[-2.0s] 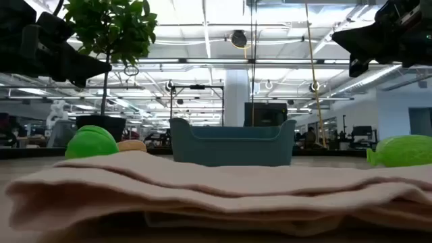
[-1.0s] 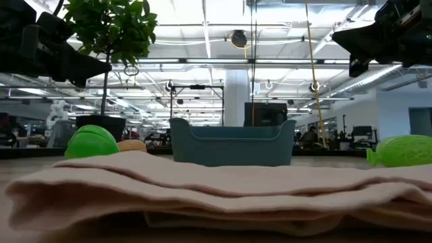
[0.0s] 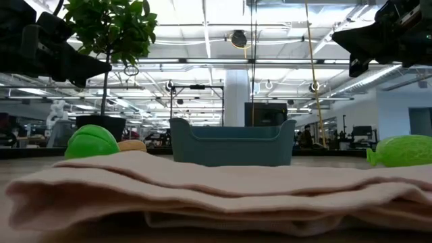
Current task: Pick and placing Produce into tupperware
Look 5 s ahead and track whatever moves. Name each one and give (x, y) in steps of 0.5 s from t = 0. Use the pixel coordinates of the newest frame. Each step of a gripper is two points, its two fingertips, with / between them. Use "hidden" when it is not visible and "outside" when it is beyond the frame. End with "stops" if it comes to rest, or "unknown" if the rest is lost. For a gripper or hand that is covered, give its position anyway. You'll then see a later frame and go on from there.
robot's left gripper: (111, 70)/(110, 70) (111, 70)/(110, 70) (111, 70)/(110, 70) (111, 70)/(110, 70) (111, 70)/(110, 69) (112, 62)/(111, 60) (105, 45)/(103, 44) (106, 21)/(104, 20) (117, 12)/(115, 10) outside outside

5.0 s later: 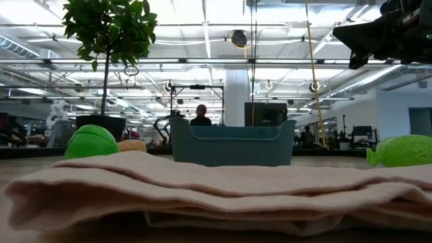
robot's left gripper: outside outside outside (121, 34)/(120, 31) (120, 34)/(120, 31) (117, 35)/(114, 23) (119, 43)/(110, 11) (126, 52)/(115, 20) (119, 80)/(113, 58) (104, 114)/(97, 105) (111, 118)/(113, 111)

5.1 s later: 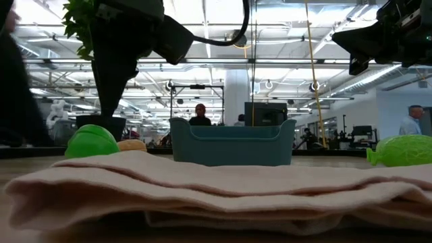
green toy pear: (92, 144) (92, 144) (92, 144) (92, 144) (92, 144) (92, 144) (92, 144) (97, 143) (108, 144) stops
robot's left gripper: (110, 118)/(112, 110) (108, 117)/(105, 107) (117, 117)/(115, 111) (109, 128)/(103, 126) (107, 147)/(98, 149) (98, 168)/(85, 177) (98, 169)/(86, 176) (106, 156)/(95, 158) (133, 110)/(126, 106) (134, 107)/(127, 99) (143, 113)/(121, 111)

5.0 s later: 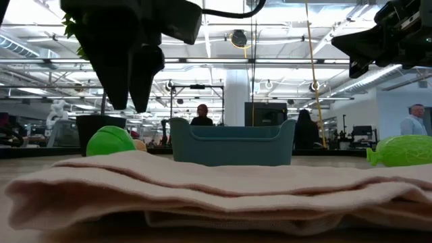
green toy pear: (111, 144) (108, 144) (111, 144) (110, 144) (108, 144) (107, 144) (106, 144) (104, 144) (104, 144) (104, 142) (111, 129)
robot's left gripper: (143, 113)/(121, 111) (142, 110)/(105, 106) (144, 111)/(120, 108) (141, 122)/(109, 130) (144, 124)/(110, 128) (132, 151)/(88, 169) (126, 145)/(84, 163) (129, 146)/(84, 163) (125, 149)/(92, 161) (117, 148)/(87, 158) (127, 133)/(101, 139)

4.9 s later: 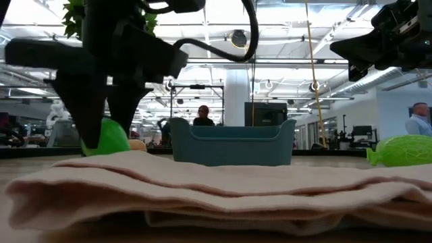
green toy pear: (105, 138) (136, 97) (174, 72) (207, 56) (218, 71) (228, 85) (230, 94) (230, 104) (224, 121) (221, 125) (220, 126)
robot's left gripper: (121, 139)/(94, 147) (152, 91)/(129, 90) (196, 63)/(189, 51) (206, 61)/(203, 48) (233, 64)/(234, 53) (226, 89)/(234, 86) (230, 93)/(237, 91) (226, 104)/(233, 104) (222, 118)/(227, 123) (219, 124)/(223, 127) (219, 126)/(224, 128)

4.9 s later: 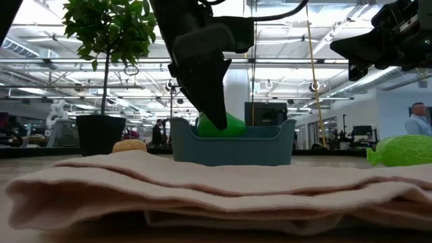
green toy pear: (221, 126) (218, 127) (213, 137) (211, 144) (212, 144) (215, 143) (217, 142) stops
robot's left gripper: (219, 126)/(224, 128) (217, 128)/(221, 129) (217, 139)/(221, 143) (215, 148)/(218, 153) (216, 148)/(218, 153) (215, 151)/(217, 156) (215, 149)/(217, 156) (214, 148)/(214, 155) (216, 122)/(217, 125) (213, 102)/(214, 102) (212, 104)/(212, 104)

